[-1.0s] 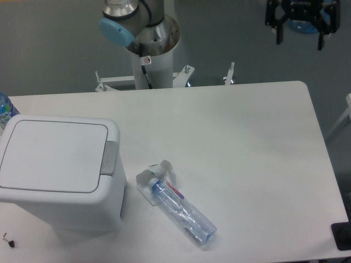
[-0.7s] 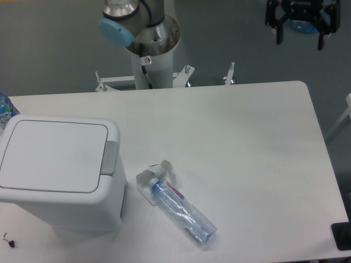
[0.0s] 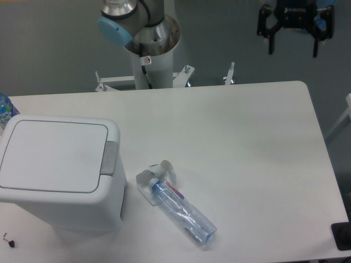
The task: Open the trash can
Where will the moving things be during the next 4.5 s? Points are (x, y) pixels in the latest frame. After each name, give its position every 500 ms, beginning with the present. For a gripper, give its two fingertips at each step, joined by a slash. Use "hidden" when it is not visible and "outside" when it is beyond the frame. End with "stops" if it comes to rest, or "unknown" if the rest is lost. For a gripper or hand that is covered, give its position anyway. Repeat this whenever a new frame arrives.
gripper: (316, 55)/(275, 52) (294, 75)/(251, 79) (247, 99)/(205, 102) (217, 122)/(173, 126) (185, 153)/(142, 155) (169, 157)/(126, 159) (161, 158)/(118, 159) (158, 158)/(116, 160) stops

